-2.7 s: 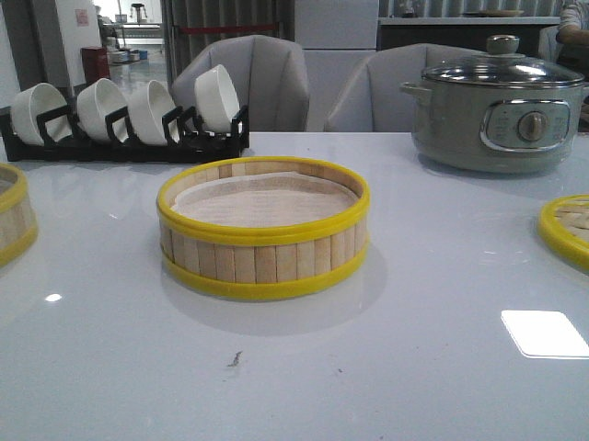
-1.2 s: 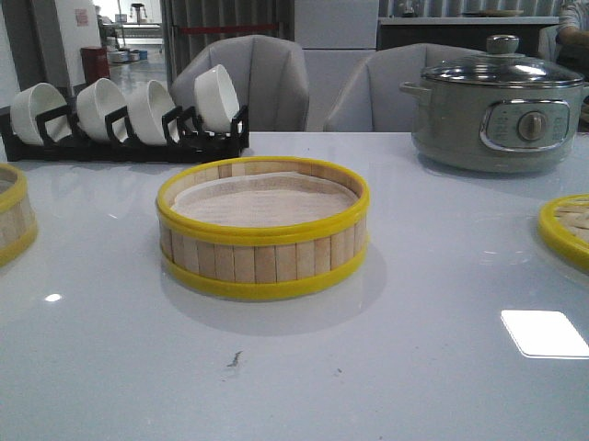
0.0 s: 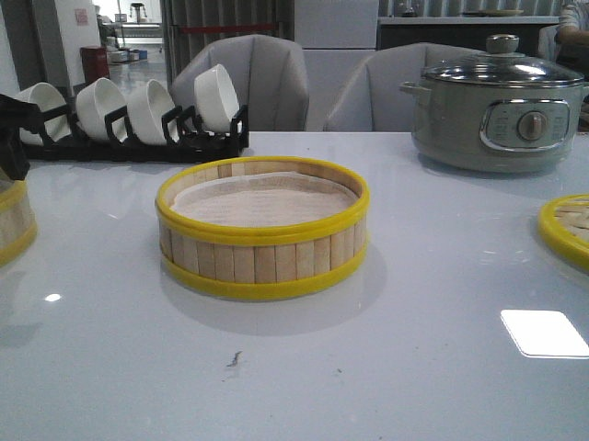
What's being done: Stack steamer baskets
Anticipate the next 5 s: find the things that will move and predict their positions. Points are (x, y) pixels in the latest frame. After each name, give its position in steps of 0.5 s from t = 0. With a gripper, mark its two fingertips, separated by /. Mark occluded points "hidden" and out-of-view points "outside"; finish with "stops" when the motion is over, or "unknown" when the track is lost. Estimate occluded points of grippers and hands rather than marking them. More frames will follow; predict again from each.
bamboo steamer basket with yellow rims: (15, 215) (15, 215) (15, 215) (15, 215) (16, 210) (121, 166) (234, 154) (261, 172) stops
left gripper: (0, 176)/(20, 180) (5, 206)/(48, 211) (6, 212)/(49, 219) (7, 222)/(49, 231) (23, 209)/(39, 211) (176, 152)/(193, 156) (320, 149)/(340, 155) (349, 179)/(370, 185) (347, 180)/(372, 186) (341, 176)/(377, 185) (337, 169)/(381, 179)

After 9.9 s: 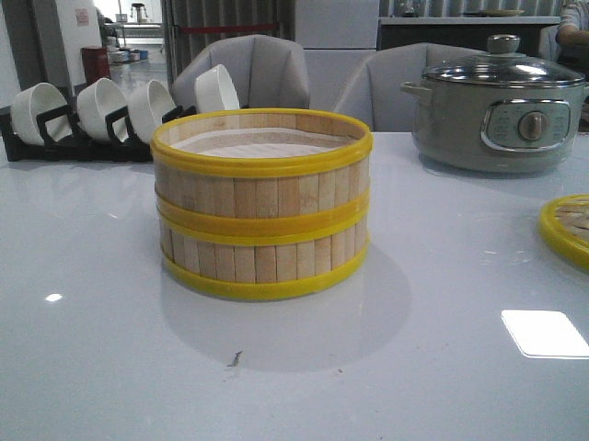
woven steamer lid with yellow rim: (569, 230) (569, 230) (569, 230) (569, 230) (569, 230) (569, 230) (568, 230) (560, 183) (496, 113) (317, 104) (256, 112)
right gripper: outside outside outside outside outside outside outside outside (507, 73)/(538, 74) (312, 63)/(341, 62) (242, 74)/(270, 72)

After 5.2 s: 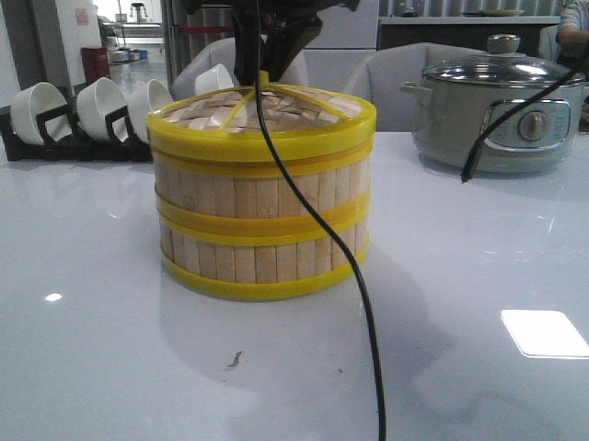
right gripper: (246, 84)/(273, 81) (254, 82)/(281, 79) (252, 81)/(280, 78) (250, 86)/(277, 83) (247, 88)/(279, 85) (244, 68)/(283, 65) outside outside outside outside outside

